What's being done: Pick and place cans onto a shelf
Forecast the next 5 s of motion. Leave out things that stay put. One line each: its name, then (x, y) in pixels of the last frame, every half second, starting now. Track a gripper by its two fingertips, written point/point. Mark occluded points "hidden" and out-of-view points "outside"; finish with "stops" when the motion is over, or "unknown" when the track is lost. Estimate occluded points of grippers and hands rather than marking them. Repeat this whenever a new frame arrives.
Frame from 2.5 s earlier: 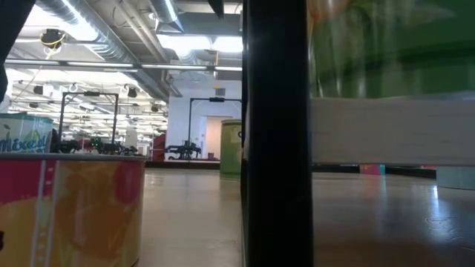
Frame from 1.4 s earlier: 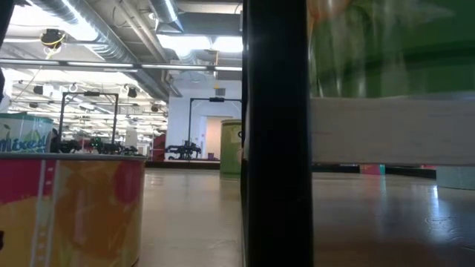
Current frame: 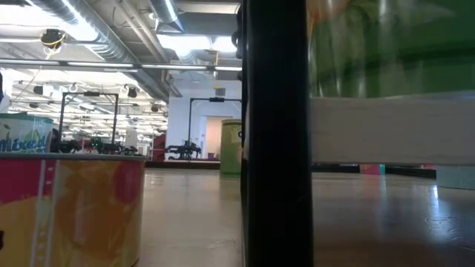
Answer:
green can: (240, 147) (246, 137) (252, 127) hidden hidden hidden hidden hidden hidden hidden hidden
robot's right gripper: (254, 128)/(249, 128) (250, 131)/(248, 130) (253, 121)/(253, 121) (278, 61)/(277, 61) (344, 10)/(344, 10) outside (398, 20)/(398, 20) (412, 23)/(412, 23) (431, 2)/(424, 7) (431, 1)/(423, 7) outside

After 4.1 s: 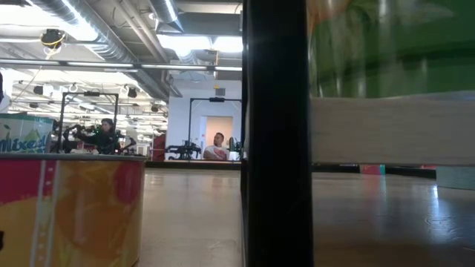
robot's left gripper: outside outside outside (55, 53)/(58, 52) (38, 95)/(40, 95) (30, 114)/(32, 115) (50, 102)/(52, 102) (54, 107)/(55, 107) (47, 105)/(49, 106) (31, 115)/(33, 116) (40, 109)/(42, 109)
robot's right gripper: (431, 1)/(423, 6) outside outside outside outside outside outside outside stops

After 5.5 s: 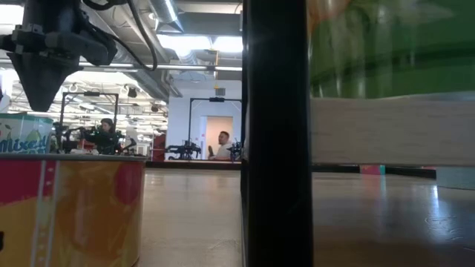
mixed vegetables can: (23, 148) (20, 148) (18, 146) (68, 108) (132, 90) (182, 100) (232, 110) (252, 128) (251, 144) (250, 149) (247, 152)
robot's left gripper: (38, 112)/(40, 112) (29, 117)/(31, 118) (20, 126)/(21, 126) (77, 89)/(77, 89) (160, 46)/(160, 46) (226, 61)/(226, 61) (245, 87)/(245, 87) (257, 110)/(257, 110) (254, 122)/(254, 122) (253, 123)/(253, 123) (243, 136)/(243, 136)

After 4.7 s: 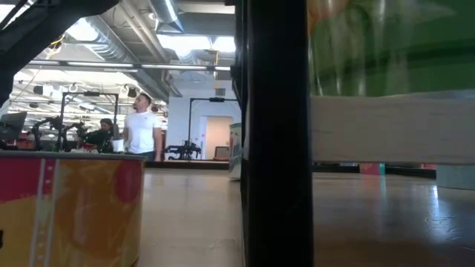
robot's left gripper: (252, 127)/(252, 127) (243, 136)/(243, 136) (246, 132)/(246, 132) (255, 85)/(256, 83) (229, 14)/(231, 11) outside outside stops
robot's right gripper: outside outside outside outside outside outside (290, 39)/(287, 40) (275, 58)/(271, 60) (265, 96)/(256, 97) (264, 130)/(256, 131) (259, 131)/(251, 132)

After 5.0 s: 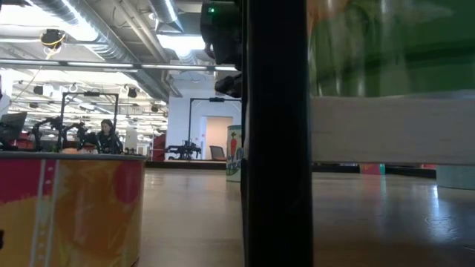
mixed vegetables can: (246, 154) (246, 147) (247, 129) (253, 63) hidden hidden hidden hidden hidden hidden hidden
robot's right gripper: (259, 131)/(251, 132) (254, 139)/(252, 139) (251, 108)/(251, 109) (259, 50)/(259, 50) outside outside outside outside outside outside outside

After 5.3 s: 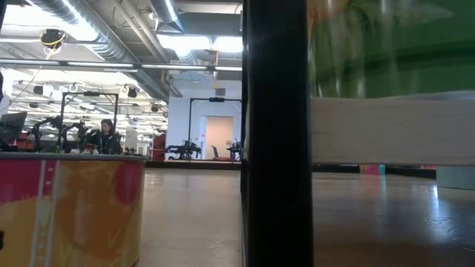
robot's left gripper: outside outside outside outside (206, 11)/(207, 9) (209, 15)/(210, 14) stops
robot's right gripper: outside outside (346, 3)/(347, 4) (379, 53)/(381, 52) (369, 88)/(371, 88) (370, 116)/(372, 116) (359, 134)/(361, 134) (366, 145)/(368, 145) stops

